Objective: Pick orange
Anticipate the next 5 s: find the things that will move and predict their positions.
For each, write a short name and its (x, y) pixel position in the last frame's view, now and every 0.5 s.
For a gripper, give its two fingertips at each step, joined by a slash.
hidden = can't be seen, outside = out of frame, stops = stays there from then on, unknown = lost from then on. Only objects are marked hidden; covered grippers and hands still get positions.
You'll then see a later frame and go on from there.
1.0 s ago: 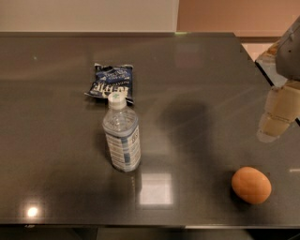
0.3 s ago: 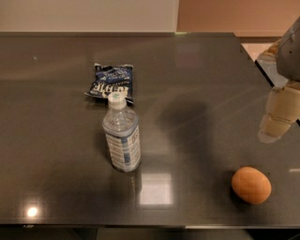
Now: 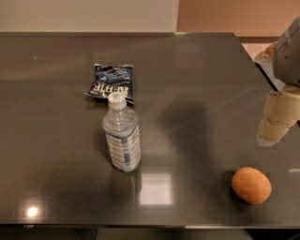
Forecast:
orange: (251, 185) (251, 185) (251, 185) (251, 185) (251, 185) (251, 185) (251, 185) (250, 183) (249, 180) (243, 174) (238, 165)
robot gripper: (256, 60)/(265, 143) (261, 75)/(271, 161) (266, 92)/(279, 181) (267, 109)/(284, 200) (260, 122)/(284, 214) (254, 128)/(280, 217) (249, 131)/(277, 218) (246, 145)/(266, 210) (243, 158)/(255, 201) (238, 156)/(249, 194) (234, 146)/(245, 183)

